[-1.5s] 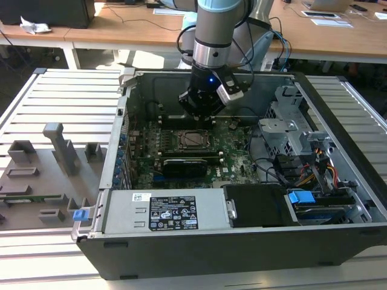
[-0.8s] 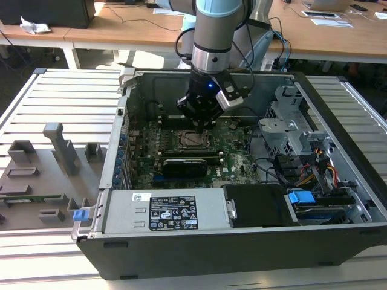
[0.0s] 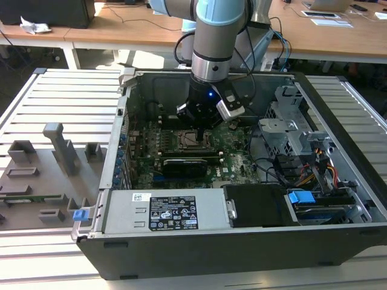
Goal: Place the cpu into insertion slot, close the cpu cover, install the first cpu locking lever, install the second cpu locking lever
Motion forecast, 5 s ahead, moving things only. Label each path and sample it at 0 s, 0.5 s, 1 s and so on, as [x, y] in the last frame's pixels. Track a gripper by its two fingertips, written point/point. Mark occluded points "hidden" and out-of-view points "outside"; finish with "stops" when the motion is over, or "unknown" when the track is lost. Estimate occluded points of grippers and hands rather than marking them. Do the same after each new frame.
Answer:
gripper: [199, 139]/[199, 139] [199, 139]/[199, 139] [199, 137]/[199, 137] [200, 130]/[200, 130] [201, 123]/[201, 123] [201, 122]/[201, 122] [201, 122]/[201, 122] [201, 122]/[201, 122] [203, 122]/[203, 122] [207, 123]/[207, 123] [208, 131]/[208, 131]

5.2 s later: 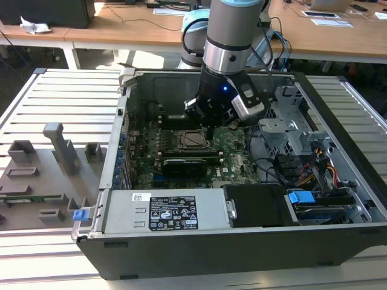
metal cpu locking lever: [193, 141] [193, 141] [193, 141] [193, 142] [193, 144] [193, 146] [192, 148] stops
gripper: [209, 138]/[209, 138] [208, 145]/[208, 145] [207, 147]/[207, 147] [205, 147]/[205, 147] [199, 150]/[198, 150] [192, 151]/[192, 151] [186, 150]/[186, 150] [180, 149]/[180, 149] [176, 149]/[176, 149] [176, 148]/[175, 148] [176, 144]/[176, 144]

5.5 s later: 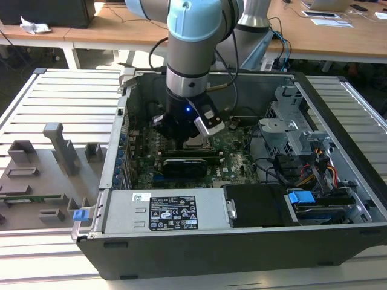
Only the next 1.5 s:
gripper: [180, 147]/[180, 147] [188, 148]/[188, 148] [196, 145]/[196, 145] [197, 139]/[197, 139]

